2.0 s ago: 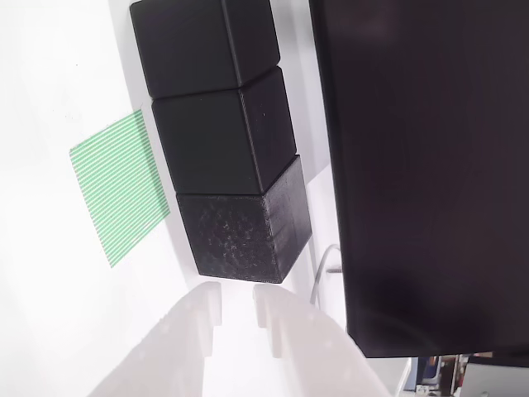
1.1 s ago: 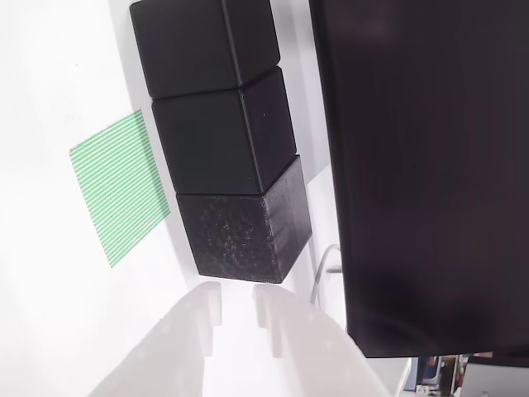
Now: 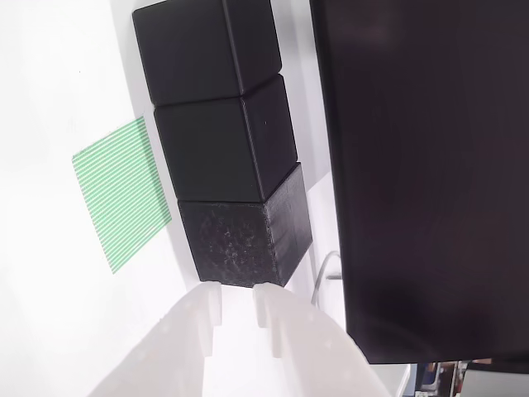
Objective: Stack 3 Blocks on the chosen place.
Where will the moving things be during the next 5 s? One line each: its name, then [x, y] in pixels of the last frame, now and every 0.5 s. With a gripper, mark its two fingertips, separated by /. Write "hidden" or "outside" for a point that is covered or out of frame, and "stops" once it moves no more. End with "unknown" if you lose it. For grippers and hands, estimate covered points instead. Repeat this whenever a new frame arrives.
black cube with scuffed edge: [226, 145] [226, 145] [234, 120] [227, 102] [278, 82] [303, 128] [319, 191] [327, 235] [324, 253] [322, 265] [322, 265]
smooth black rounded cube: [208, 45] [208, 45] [215, 22] [207, 9] [273, 3] [311, 21] [338, 45] [360, 64] [377, 75] [418, 55] [481, 22]
textured black cube with seam: [246, 232] [246, 232] [254, 208] [248, 193] [287, 192] [302, 250] [309, 322] [316, 371] [324, 384] [357, 379] [426, 342]
white two-finger gripper: [217, 284]/[258, 285] [217, 284]/[258, 285] [217, 284]/[258, 285] [217, 284]/[258, 285] [217, 283]/[348, 278] [217, 283]/[400, 278] [217, 283]/[436, 281] [216, 283]/[454, 282] [215, 282]/[444, 281] [214, 282]/[437, 280] [214, 282]/[437, 280]

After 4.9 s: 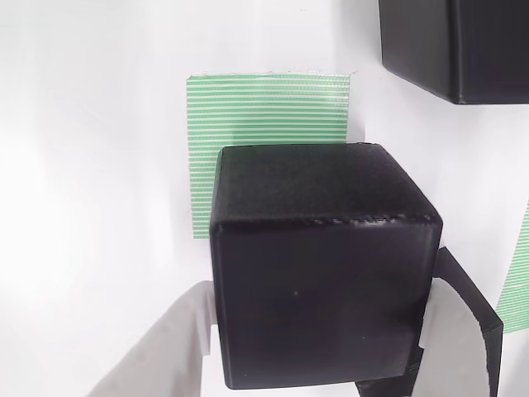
black cube with scuffed edge: [322, 265] [322, 265] [322, 265] [322, 265] [325, 263] [341, 255] [254, 307] [176, 355] [143, 386] [141, 395] [148, 379]
smooth black rounded cube: [475, 12] [504, 62] [501, 62] [497, 62] [501, 66] [498, 101] [409, 179] [345, 230] [329, 262] [329, 271] [323, 270]
textured black cube with seam: [422, 335] [442, 371] [438, 371] [435, 371] [431, 376] [422, 368] [335, 389] [299, 394] hidden hidden [289, 395]
white two-finger gripper: [214, 282]/[436, 280] [214, 282]/[437, 280] [214, 282]/[437, 280] [214, 282]/[437, 280] [216, 283]/[460, 282] [217, 283]/[462, 282] [217, 282]/[463, 282] [217, 283]/[463, 283] [217, 283]/[463, 283] [216, 282]/[448, 281] [214, 282]/[437, 280]

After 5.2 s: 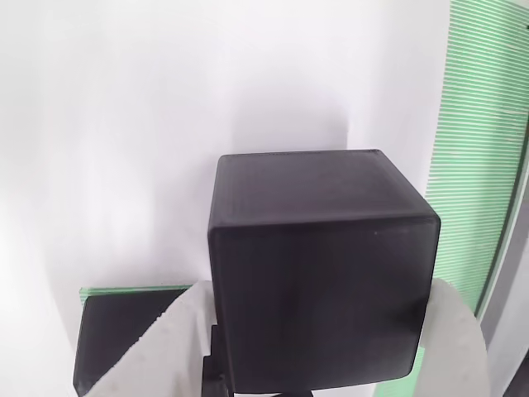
black cube with scuffed edge: [153, 368] [193, 301] [232, 234] [272, 167] [273, 172] [275, 176] [276, 181] [280, 180] [259, 119] [409, 4] [511, 8]
smooth black rounded cube: [322, 269] [322, 269] [322, 269] [322, 269] [323, 268] [323, 268] [323, 267] [322, 264] [305, 186] [488, 41] hidden
textured black cube with seam: [289, 395] hidden hidden hidden hidden hidden [364, 323] [357, 324] [297, 263] [377, 136] [415, 128]
white two-finger gripper: [214, 282]/[436, 280] [214, 282]/[436, 280] [214, 282]/[436, 280] [214, 282]/[436, 280] [214, 282]/[437, 280] [214, 282]/[438, 280] [214, 282]/[438, 280] [216, 282]/[455, 281] stops

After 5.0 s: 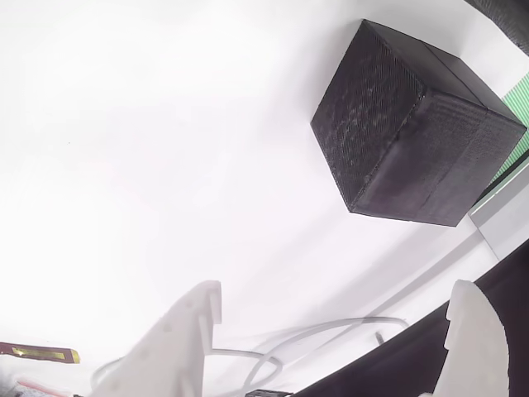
smooth black rounded cube: hidden [413, 21] [332, 93] [296, 151] [282, 168] [269, 158] [256, 149] [249, 28] hidden hidden hidden
textured black cube with seam: [415, 128] [347, 186] [343, 250] hidden hidden hidden hidden [322, 262] stops
white two-finger gripper: [217, 282]/[459, 281] [217, 282]/[459, 281] [217, 282]/[459, 281] [217, 282]/[456, 281] [216, 282]/[451, 281] [215, 282]/[444, 280] [214, 282]/[438, 280] stops

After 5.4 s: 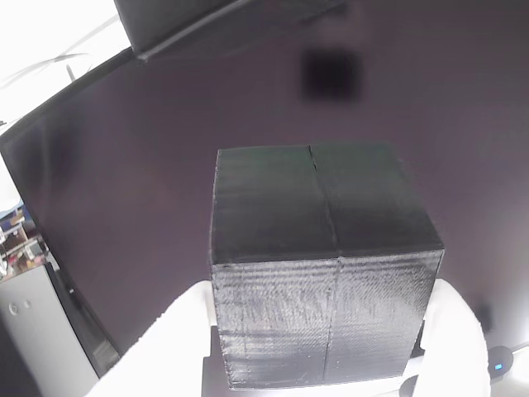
smooth black rounded cube: [219, 2] [247, 18] [247, 29] [254, 41] [271, 51] [286, 66] [298, 87] [313, 86] [339, 73] [348, 38] hidden
textured black cube with seam: [322, 264] [322, 264] [322, 264] [322, 265] [322, 265] [322, 265] [322, 265] [324, 267] [330, 272] [334, 241] [330, 115]
white two-finger gripper: [213, 282]/[438, 280] [213, 282]/[438, 280] [213, 282]/[438, 280] [213, 282]/[438, 280] [213, 283]/[438, 280] [213, 283]/[438, 280] [213, 283]/[438, 280] [214, 283]/[441, 281] [215, 284]/[448, 281] [216, 284]/[452, 283] [217, 284]/[436, 280]

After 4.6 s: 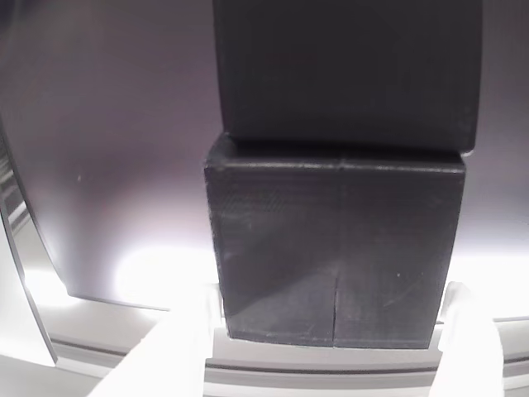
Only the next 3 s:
black cube with scuffed edge: hidden hidden hidden hidden [149, 205] [162, 191] [160, 187]
smooth black rounded cube: [349, 33] hidden hidden [41, 215] [254, 212] [268, 199] [267, 195]
textured black cube with seam: [335, 236] [329, 96] [225, 164] [163, 236] [395, 235] [413, 221] [412, 218]
white two-finger gripper: [217, 284]/[452, 283] [217, 284]/[434, 280] [217, 284]/[342, 283] [217, 284]/[258, 285] stops

